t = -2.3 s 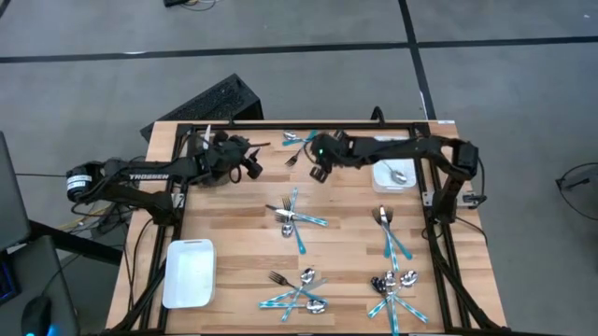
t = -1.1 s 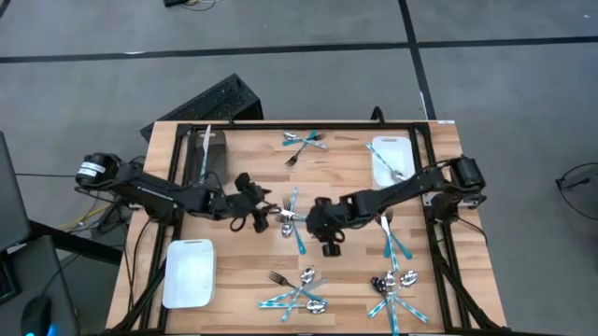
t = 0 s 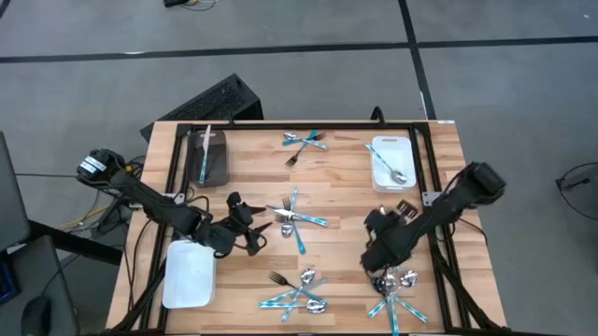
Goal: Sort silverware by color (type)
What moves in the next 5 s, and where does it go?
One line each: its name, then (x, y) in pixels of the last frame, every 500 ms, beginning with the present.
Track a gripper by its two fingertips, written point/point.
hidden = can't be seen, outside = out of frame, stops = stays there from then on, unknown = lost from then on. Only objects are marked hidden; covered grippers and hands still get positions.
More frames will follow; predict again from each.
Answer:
fork with teal handle: (388, 232) (388, 232) (389, 231) (383, 233) (380, 234) (380, 234) (380, 234) (380, 234) (379, 232) (378, 231) (373, 230)
fork with teal handle: (392, 234) (392, 234) (392, 233) (391, 224) (390, 220) (389, 220) (388, 221) (386, 221) stops
robot's left gripper: (267, 210)/(272, 223) (265, 208)/(271, 220) (265, 207)/(271, 219) (265, 206)/(270, 218) (264, 188)/(271, 199) (264, 188)/(271, 199) (264, 188)/(272, 199) (264, 191)/(271, 202) (262, 192)/(270, 203) stops
robot's right gripper: (386, 219)/(390, 214) (391, 214)/(396, 211) (386, 210)/(394, 206) (381, 212)/(387, 209) (381, 214)/(386, 210) (375, 214)/(384, 209) (375, 215)/(382, 209) (381, 244)/(389, 238) (378, 240)/(386, 235) (374, 232)/(382, 228) (374, 231)/(374, 231)

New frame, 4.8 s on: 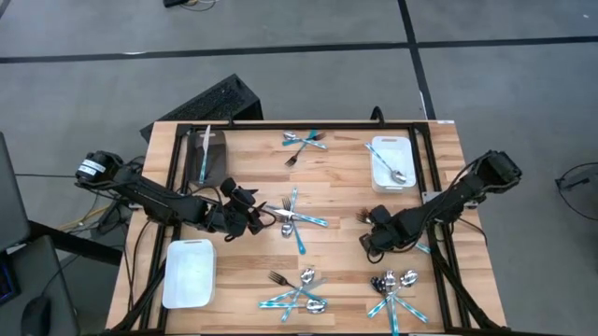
fork with teal handle: (376, 231) (369, 230) (367, 230) (364, 230) (363, 230) (361, 221) (343, 220) (316, 209) (302, 206) (291, 205) (205, 239)
robot's left gripper: (259, 191)/(266, 201) (259, 190)/(267, 200) (268, 192)/(275, 202) (268, 192)/(276, 203) (267, 190)/(275, 200) (267, 187)/(275, 197) (274, 191)/(281, 202) (285, 192)/(289, 205) (285, 190)/(290, 204) (283, 190)/(283, 190) (216, 217)/(216, 217)
robot's right gripper: (378, 230)/(379, 230) (368, 226)/(368, 226) (351, 216)/(351, 216) (353, 226)/(356, 222) (359, 227)/(360, 226) (353, 217)/(353, 217) (336, 217)/(337, 216) (314, 197)/(314, 197) (292, 197)/(292, 197) (288, 206)/(290, 203) (296, 206)/(300, 201)

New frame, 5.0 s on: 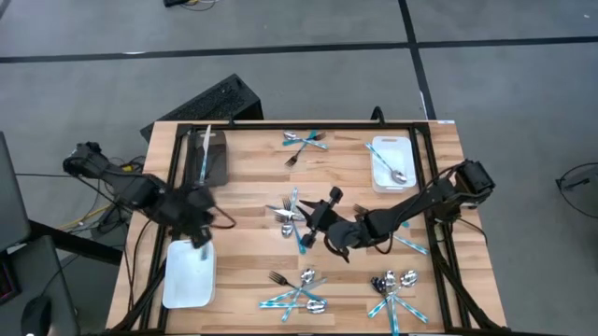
fork with teal handle: (205, 239) (198, 264) (197, 276) stops
robot's left gripper: (216, 217)/(216, 217) (206, 240)/(206, 240) (197, 242)/(201, 248) (221, 226)/(225, 233) (243, 207)/(248, 216) (265, 203)/(269, 212) (295, 211)/(296, 221) (297, 183)/(297, 192) (287, 149)/(289, 158) (281, 157)/(284, 164) (283, 156)/(286, 164)
robot's right gripper: (296, 206)/(300, 201) (298, 210)/(301, 205) (301, 215)/(304, 209) (325, 209)/(327, 203) (343, 199)/(346, 194) (349, 203)/(352, 199) (346, 207)/(348, 203) (355, 175)/(359, 172) (361, 152)/(368, 147) (366, 192)/(371, 185) (389, 216)/(391, 211)

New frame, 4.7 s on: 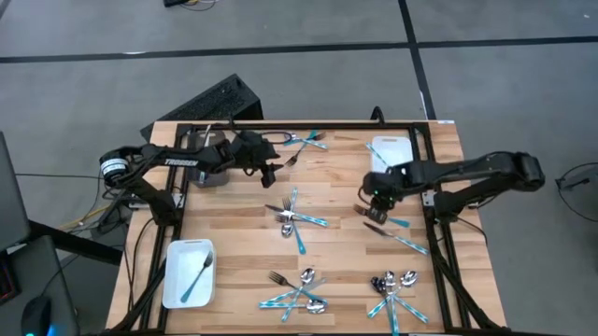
spoon with patterned blue handle: (305, 140) (305, 140) (305, 140) (305, 140) (305, 140) (305, 140) (305, 140) (306, 140) (327, 142) (372, 149) (392, 165)
robot's right gripper: (372, 205)/(375, 198) (386, 222)/(388, 218) (365, 212)/(367, 208) (349, 167)/(353, 163) (326, 144)/(329, 141) (320, 150)/(325, 143) (323, 149)/(327, 144) (321, 150)/(322, 149) (334, 157)/(336, 156) (384, 172)/(386, 170) (392, 175)/(404, 170)

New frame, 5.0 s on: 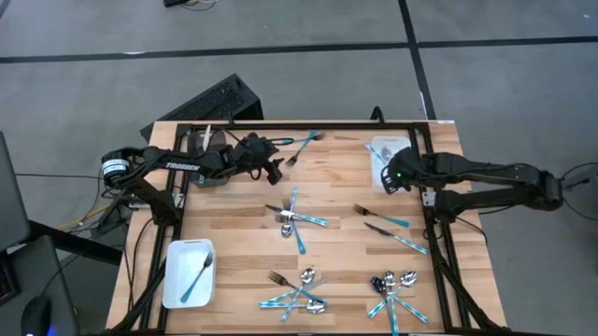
knife with patterned blue handle: (396, 237) (396, 237) (396, 237) (396, 237) (397, 237) (397, 237) (398, 236) (372, 226) (340, 198) (318, 197) (305, 193)
robot's left gripper: (279, 152)/(284, 159) (291, 172)/(294, 181) (288, 172)/(292, 180) (293, 186)/(295, 195) (296, 189)/(298, 198) (297, 188)/(299, 197) (297, 190)/(299, 200) (299, 192)/(301, 201) (311, 189)/(313, 199) (316, 185)/(318, 196) (315, 188)/(316, 190)
robot's right gripper: (392, 175)/(404, 170) (353, 192)/(361, 185) (343, 195)/(351, 188) (350, 213)/(356, 204) (357, 237)/(362, 227) (392, 238)/(399, 232) (399, 241)/(404, 235) (374, 236)/(375, 235) (337, 196)/(338, 195) (312, 195)/(313, 194) (311, 192)/(313, 191)

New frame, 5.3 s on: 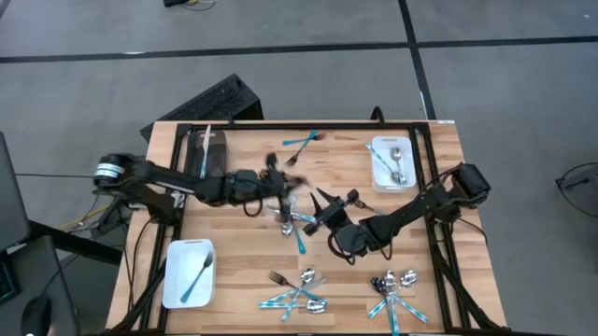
knife with patterned blue handle: (286, 186) (215, 147) (219, 152) (215, 154) stops
robot's left gripper: (307, 179)/(307, 180) (229, 140)/(229, 140) (213, 140)/(219, 144) (245, 143)/(251, 150) (264, 164)/(268, 173) (263, 171)/(267, 181) (266, 180)/(271, 189) (262, 185)/(267, 194) (264, 193)/(269, 200) (262, 185)/(268, 193) (258, 184)/(265, 192)
robot's right gripper: (311, 192)/(317, 188) (309, 200)/(321, 189) (314, 214)/(324, 202) (341, 224)/(351, 213) (370, 216)/(380, 205) (325, 218)/(332, 205) (311, 215)/(318, 203) (335, 223)/(338, 208) (329, 238)/(328, 222) (322, 226)/(323, 211) (305, 211)/(309, 197)

